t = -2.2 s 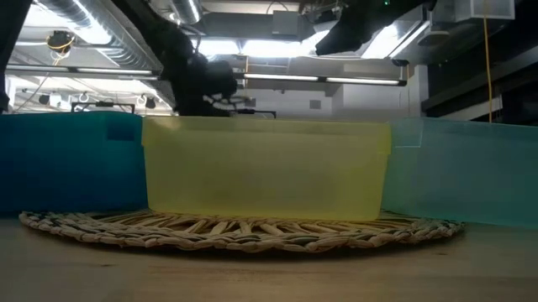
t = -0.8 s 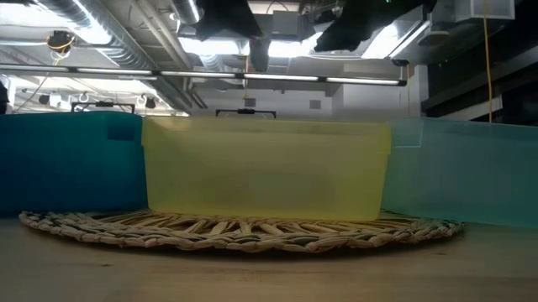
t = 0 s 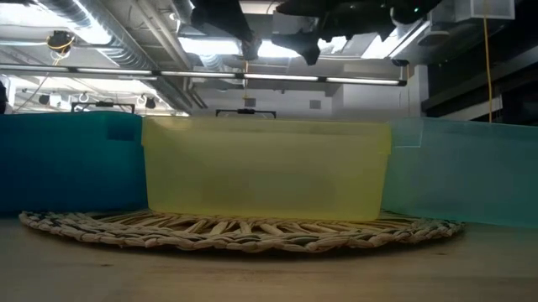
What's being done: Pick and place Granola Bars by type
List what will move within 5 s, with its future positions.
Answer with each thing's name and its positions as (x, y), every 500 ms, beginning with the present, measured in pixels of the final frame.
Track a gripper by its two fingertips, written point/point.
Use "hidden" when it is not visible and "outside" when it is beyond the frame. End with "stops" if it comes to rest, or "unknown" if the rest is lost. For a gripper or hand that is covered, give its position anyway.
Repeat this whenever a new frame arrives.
red and green granola bar: (251, 45) (248, 34) (247, 25) (250, 18) (255, 17) (260, 16) (261, 14) (281, 8) (328, 35) (385, 87) hidden
robot's left gripper: (249, 39)/(249, 39) (246, 34)/(246, 34) (249, 19)/(249, 19) (251, 17)/(251, 17) (259, 21)/(260, 21) (260, 21)/(260, 21) (259, 19)/(260, 19) outside (198, 43)/(203, 43) (191, 67)/(195, 69) (194, 66)/(197, 69)
robot's right gripper: (279, 11)/(275, 42) (280, 18)/(279, 47) (275, 1)/(267, 34) (271, 2)/(262, 36) outside/(257, 16) outside/(258, 14) (261, 4)/(260, 10) outside/(267, 2) (300, 8)/(298, 16) (361, 76)/(362, 80) (386, 157)/(387, 159)

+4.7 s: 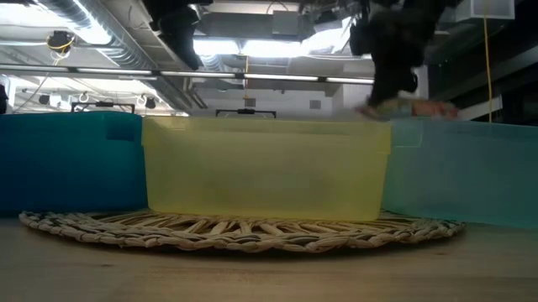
robot's left gripper: (193, 66)/(197, 69) (195, 66)/(198, 68) (197, 66)/(199, 68) (203, 64)/(205, 66) (233, 74)/(234, 74) (238, 133)/(238, 136) (235, 171)/(234, 175) (233, 187)/(232, 193) (228, 190)/(229, 192) (228, 169)/(228, 169) (236, 95)/(238, 94)
robot's right gripper: (371, 109)/(372, 112) (392, 169)/(394, 171) (390, 168)/(393, 171) (387, 162)/(395, 171) (338, 102)/(349, 115) (325, 76)/(333, 86) (332, 85)/(340, 93) (332, 85)/(340, 92) (332, 85)/(340, 92) (345, 96)/(353, 102) (329, 92)/(337, 98)

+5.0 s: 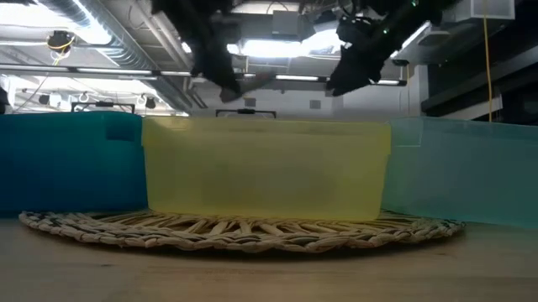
red and white granola bar: (248, 86) (266, 34) (273, 32) (272, 33) (272, 33) (274, 33) (311, 28) (357, 20) (418, 35) (458, 92) (476, 159)
robot's left gripper: (236, 95)/(238, 94) (255, 45)/(257, 43) (263, 43)/(265, 42) (263, 44)/(264, 43) (263, 44)/(264, 43) (263, 43)/(265, 42) (254, 44)/(260, 35) (243, 48)/(250, 40) (243, 49)/(249, 41) (238, 55)/(242, 48) (239, 54)/(243, 47)
robot's right gripper: (329, 92)/(337, 98) (313, 36)/(316, 52) (314, 15)/(315, 37) (296, 16)/(299, 37) (274, 11)/(277, 30) (275, 19)/(276, 24) (289, 15)/(289, 18) outside/(349, 6) (409, 8)/(405, 18) (432, 87)/(429, 93) (507, 182)/(500, 184)

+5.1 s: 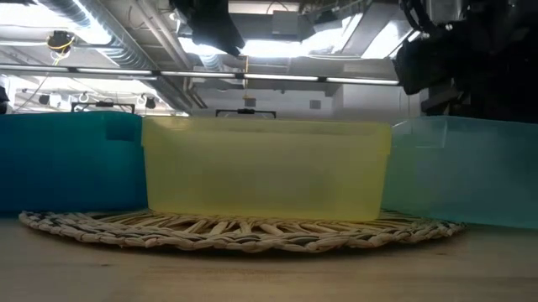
red and white granola bar: (479, 172) (462, 190) (464, 194) stops
dark blue granola bar: hidden hidden hidden hidden hidden hidden hidden hidden hidden (273, 96) (253, 46)
robot's left gripper: (239, 54)/(243, 47) (239, 54)/(242, 47) (240, 64)/(243, 58) (247, 118)/(248, 116) (245, 163)/(245, 163) (246, 183)/(247, 185) (247, 185)/(249, 186) (247, 185)/(247, 185) (263, 156)/(263, 156) (262, 95)/(262, 95) (242, 45)/(242, 45)
robot's right gripper: (521, 192)/(513, 194) (478, 188)/(468, 196) (480, 153)/(471, 171) (389, 68)/(395, 86) (371, 80)/(373, 88) (355, 87)/(357, 94) (354, 88)/(354, 94) (354, 90)/(354, 95) (354, 91)/(355, 96) (353, 91)/(354, 96) (349, 88)/(351, 93)

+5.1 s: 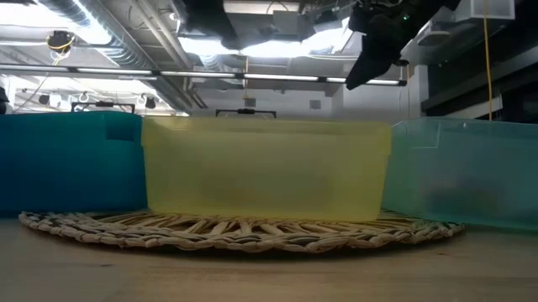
dark blue granola bar: (250, 37) (220, 14) (195, 7) (160, 31) (113, 86) (94, 119) hidden hidden hidden hidden hidden
robot's left gripper: (237, 38)/(237, 38) (208, 12)/(208, 12) outside (140, 13)/(140, 13) (84, 78)/(84, 78) (75, 131)/(75, 131) (56, 166)/(55, 165) (54, 175)/(49, 171) (99, 138)/(89, 119) (132, 138)/(130, 124) (153, 134)/(157, 120)
robot's right gripper: (348, 87)/(350, 92) (341, 81)/(344, 87) (337, 77)/(340, 83) (336, 76)/(340, 82) (336, 76)/(340, 82) (337, 76)/(340, 83) (337, 76)/(340, 83) (337, 76)/(340, 83) (348, 85)/(348, 90) (351, 108)/(347, 115) (353, 169)/(342, 168)

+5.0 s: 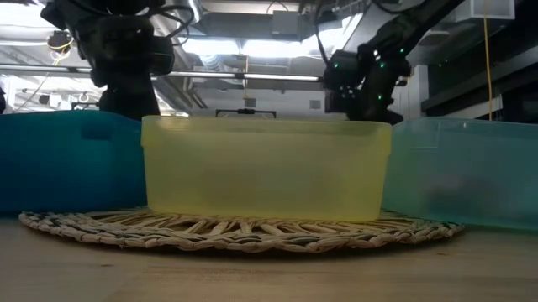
orange granola bar: hidden hidden hidden hidden hidden hidden (340, 103) (342, 49) (342, 15) (332, 15) (295, 38)
robot's left gripper: (153, 134)/(157, 120) (155, 134)/(159, 120) (155, 134)/(159, 120) (157, 133)/(161, 118) (159, 132)/(164, 118) (162, 131)/(167, 116) stops
robot's right gripper: (353, 169)/(342, 168) (355, 195)/(342, 193) (351, 198)/(346, 197) (353, 197)/(350, 196) (348, 158)/(347, 158) (347, 142)/(346, 142) (345, 111)/(344, 113) (354, 60)/(351, 64) (343, 1)/(340, 7) (336, 5)/(333, 11) (302, 6)/(299, 13)

